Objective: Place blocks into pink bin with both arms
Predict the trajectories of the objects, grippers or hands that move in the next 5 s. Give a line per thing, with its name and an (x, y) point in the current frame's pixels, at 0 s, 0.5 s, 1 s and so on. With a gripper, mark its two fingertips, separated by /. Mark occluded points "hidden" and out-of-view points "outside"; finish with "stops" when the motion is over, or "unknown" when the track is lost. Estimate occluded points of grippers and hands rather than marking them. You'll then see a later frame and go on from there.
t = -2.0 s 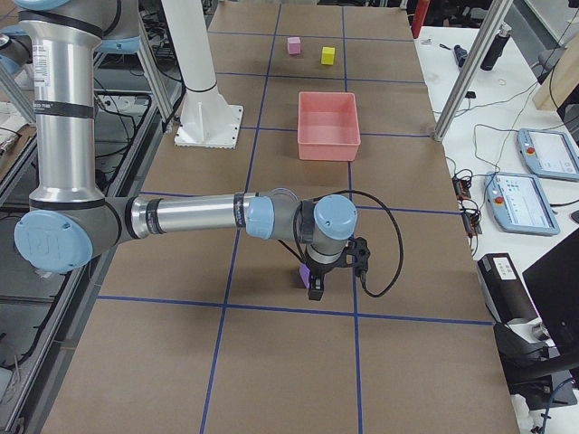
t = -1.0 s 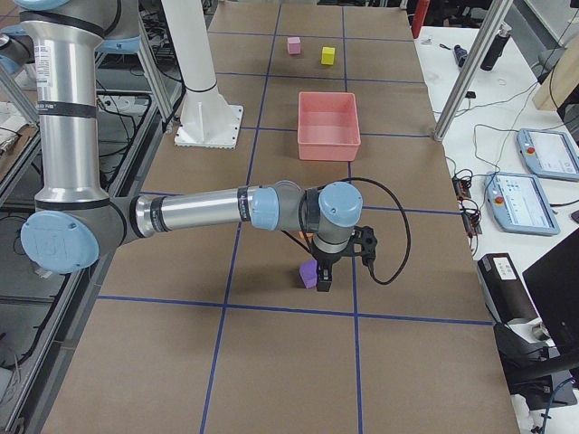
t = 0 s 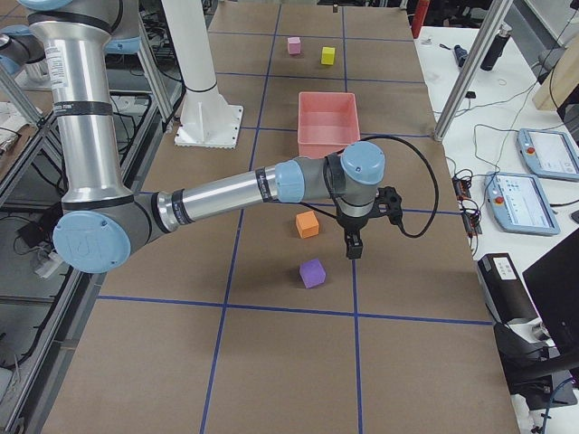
yellow block: (327, 56) (327, 56) (327, 56) (327, 56) (327, 56) (327, 56) (331, 53) (335, 49) (339, 44) (342, 48) (343, 57)
robot's left gripper: (334, 6)/(333, 12) (331, 23)/(331, 30) (330, 27)/(331, 34) (331, 33)/(331, 42) (331, 43)/(331, 51) (329, 48)/(329, 56) (326, 51)/(326, 59) (326, 52)/(326, 57) (333, 43)/(334, 47) (343, 42)/(346, 45) (339, 55)/(343, 58)
robot's right gripper: (344, 225)/(350, 255) (346, 219)/(350, 248) (344, 214)/(348, 243) (345, 205)/(349, 233) (345, 202)/(348, 229) (345, 202)/(349, 229) (345, 202)/(348, 229) (348, 189)/(351, 215) (341, 171)/(345, 195) (323, 191)/(328, 212) (313, 205)/(319, 225)

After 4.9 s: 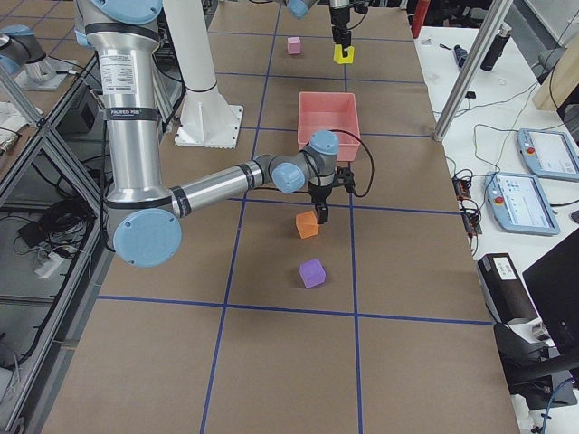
yellow block: (344, 54) (340, 68) (336, 82) (330, 95) (324, 107) (319, 120) stops
orange block: (307, 224) (307, 225) (307, 225) (314, 210) (324, 191) (334, 172) (333, 152) (330, 132) (330, 127) (332, 139) (332, 142)
robot's left gripper: (340, 53)/(344, 56) (337, 61)/(342, 64) (333, 77)/(338, 80) (324, 94)/(329, 98) (323, 93)/(332, 99) (333, 71)/(339, 79) (329, 37)/(329, 46) (318, 13)/(316, 22) (310, 2)/(308, 11) (304, 5)/(305, 13) (301, 23)/(303, 33)
robot's right gripper: (315, 202)/(320, 222) (309, 211)/(314, 231) (307, 215)/(312, 235) (308, 217)/(312, 234) (312, 212)/(316, 225) (335, 164)/(337, 180) (338, 119)/(338, 133) (331, 113)/(330, 124) (329, 116)/(329, 128) (331, 109)/(331, 125) (336, 102)/(335, 120)

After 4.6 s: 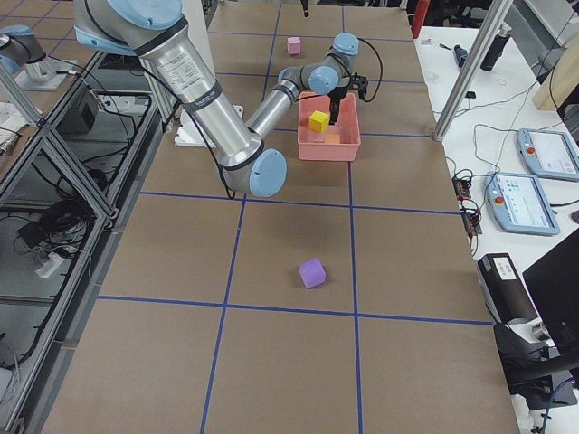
pink block: (294, 45) (294, 45) (294, 45) (295, 45) (296, 45) (297, 44) (303, 47) (315, 54) (317, 58) (319, 61) (321, 70)
robot's left gripper: (304, 8)/(305, 16) (301, 26)/(303, 35) (299, 31)/(300, 40) (295, 35)/(296, 44) (291, 41)/(292, 50) (292, 42)/(293, 48) (300, 44)/(301, 50) (311, 51)/(313, 56) (314, 50)/(316, 55) (316, 52)/(319, 58) (316, 66)/(320, 71)
robot's right gripper: (332, 107)/(331, 124) (337, 102)/(336, 120) (340, 102)/(339, 120) (345, 106)/(343, 125) (354, 127)/(354, 147) (355, 168)/(358, 191) (336, 221)/(342, 245) (326, 250)/(337, 275) (313, 257)/(324, 280) (306, 262)/(316, 285) (310, 263)/(317, 278)

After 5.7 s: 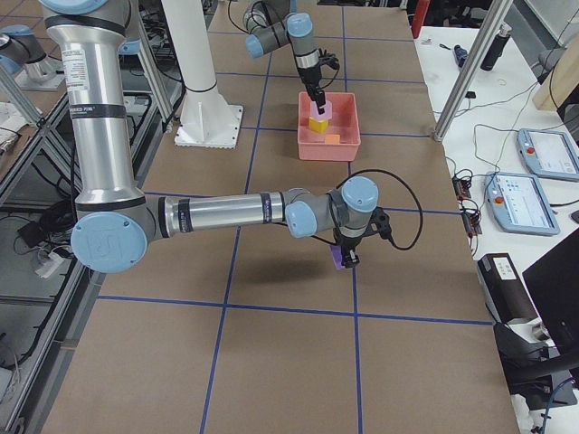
pink block: (321, 110) (315, 135) hidden hidden hidden (313, 142) stops
purple block: (343, 256) (357, 241) (369, 199) (359, 164) (342, 132) (330, 110) (335, 114) (340, 118) stops
robot's left gripper: (316, 107)/(321, 113) (316, 107)/(323, 116) (324, 74)/(329, 85) (338, 37)/(338, 48) outside/(338, 10) outside outside outside outside outside outside
robot's right gripper: (338, 247)/(344, 264) (353, 231)/(359, 248) (367, 195)/(371, 212) (357, 139)/(357, 155) (338, 109)/(336, 121) (328, 103)/(327, 114) (331, 100)/(328, 115) (340, 105)/(337, 124) (345, 169)/(346, 191) (333, 226)/(334, 252) (332, 262)/(335, 291)

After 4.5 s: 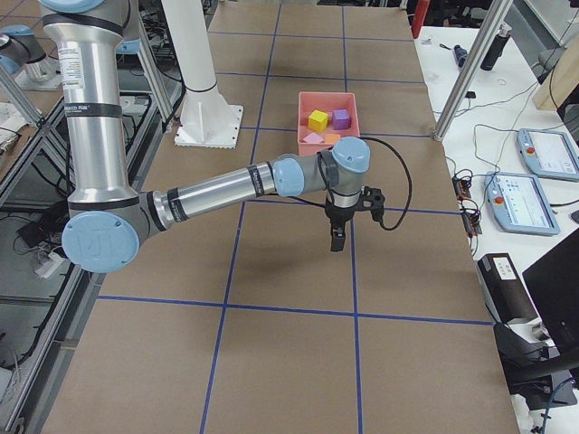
robot's right gripper: (333, 224)/(335, 250) (332, 260)/(335, 288) (330, 274)/(333, 305) (332, 265)/(333, 297) (331, 258)/(332, 290) (324, 258)/(324, 290) stops

